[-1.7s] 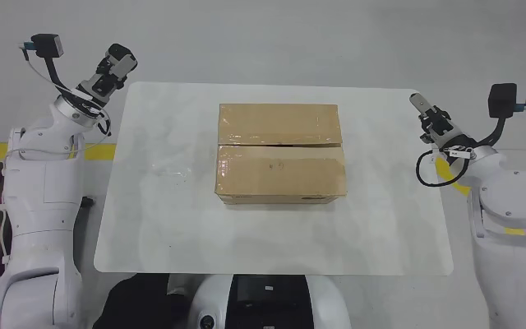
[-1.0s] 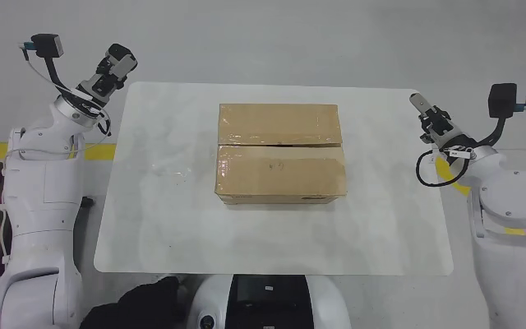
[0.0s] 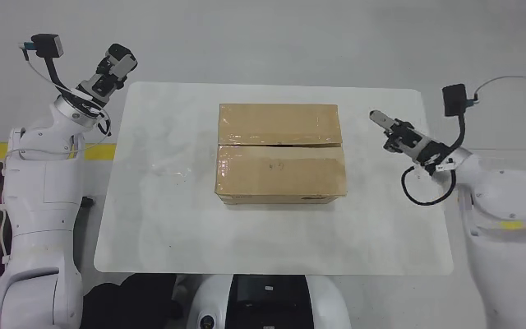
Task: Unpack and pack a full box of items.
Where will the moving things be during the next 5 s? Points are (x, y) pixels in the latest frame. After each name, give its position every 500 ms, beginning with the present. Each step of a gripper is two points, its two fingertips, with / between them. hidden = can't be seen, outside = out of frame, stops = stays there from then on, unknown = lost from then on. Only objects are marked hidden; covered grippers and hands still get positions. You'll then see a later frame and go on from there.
robot's right gripper: (371, 112)/(386, 133) (346, 124)/(353, 145) (346, 121)/(350, 145) (351, 134)/(345, 155) (359, 132)/(340, 153) (389, 147)/(347, 162) (372, 199)/(336, 207) (338, 209)/(321, 224) (328, 205)/(323, 222) (324, 204)/(324, 220) (370, 177)/(339, 190)

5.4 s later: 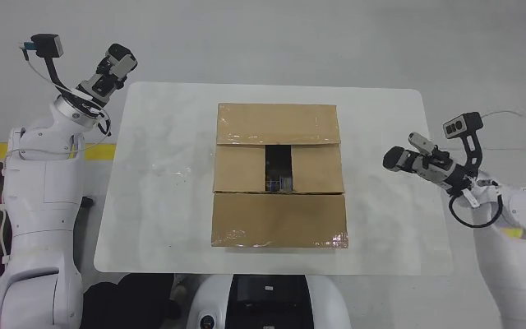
robot's left gripper: (128, 51)/(133, 60) (128, 51)/(133, 60) (142, 59)/(142, 64) (195, 111)/(170, 91) (195, 111)/(168, 89) (210, 137)/(183, 108) (227, 174)/(213, 144) (225, 165)/(214, 133) (227, 145)/(207, 108) (235, 119)/(208, 79) (233, 86)/(203, 38)
robot's right gripper: (414, 135)/(383, 152) (429, 130)/(396, 148) stops

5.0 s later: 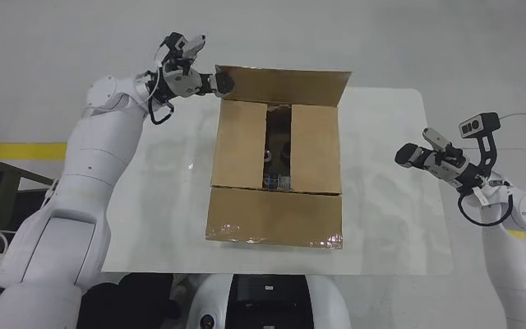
robot's left gripper: (233, 86)/(203, 38) (235, 71)/(210, 28) (235, 71)/(211, 28) (241, 63)/(226, 22) (233, 69)/(231, 31) (227, 87)/(230, 52) (225, 100)/(228, 66) (216, 79)/(208, 44) (182, 62)/(153, 25) (152, 74)/(114, 39) (121, 94)/(69, 61)

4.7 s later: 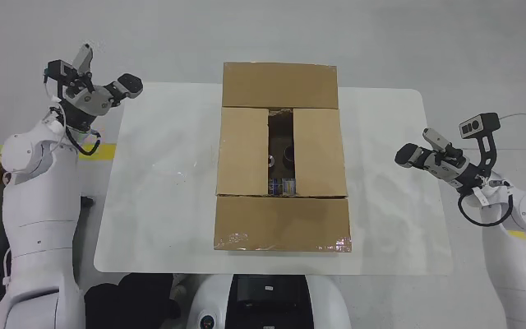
robot's left gripper: (140, 81)/(87, 46) (114, 95)/(60, 63) stops
robot's right gripper: (429, 130)/(396, 148) (429, 130)/(396, 148) (427, 128)/(394, 146) (356, 123)/(335, 145) (298, 144)/(298, 162) (293, 145)/(294, 163) (278, 143)/(282, 161) (254, 149)/(266, 170) (255, 153)/(263, 176) (254, 149)/(256, 170) (241, 148)/(243, 165)

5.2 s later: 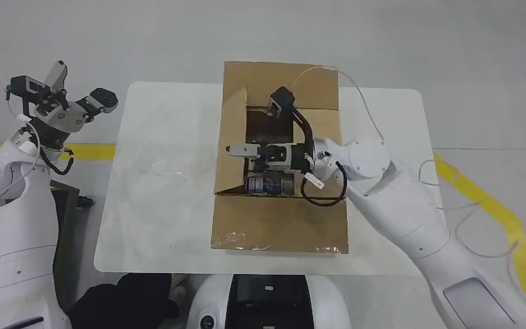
robot's left gripper: (114, 95)/(61, 63) (114, 95)/(61, 63) (119, 94)/(66, 61) (152, 99)/(108, 66) (170, 116)/(144, 85) (178, 130)/(158, 97) (190, 142)/(177, 111) (198, 148)/(189, 119) (194, 128)/(179, 101) (221, 118)/(216, 92) (240, 125)/(242, 101)
robot's right gripper: (230, 147)/(233, 161) (188, 161)/(201, 165) (156, 177)/(184, 169) (146, 188)/(177, 178) (146, 197)/(175, 187) (181, 163)/(196, 167) (223, 157)/(227, 163) (234, 157)/(235, 162) (246, 165)/(250, 169) (262, 189)/(265, 191) (273, 191)/(273, 197)

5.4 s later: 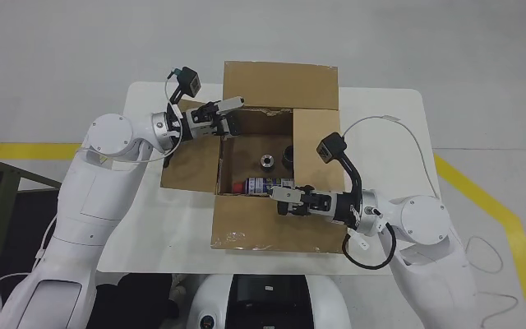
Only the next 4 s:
robot's left gripper: (240, 125)/(242, 101) (258, 118)/(270, 98) (282, 127)/(304, 109) (288, 133)/(313, 121) (305, 123)/(324, 108) (331, 117)/(349, 101) (333, 108)/(345, 88) (297, 84)/(293, 60) (236, 89)/(222, 63)
robot's right gripper: (273, 191)/(273, 197) (275, 194)/(279, 199) (286, 213)/(293, 214) (277, 217)/(285, 220) (258, 220)/(273, 222) (263, 209)/(281, 212) (316, 174)/(330, 184) (348, 165)/(356, 175) (374, 159)/(369, 169)

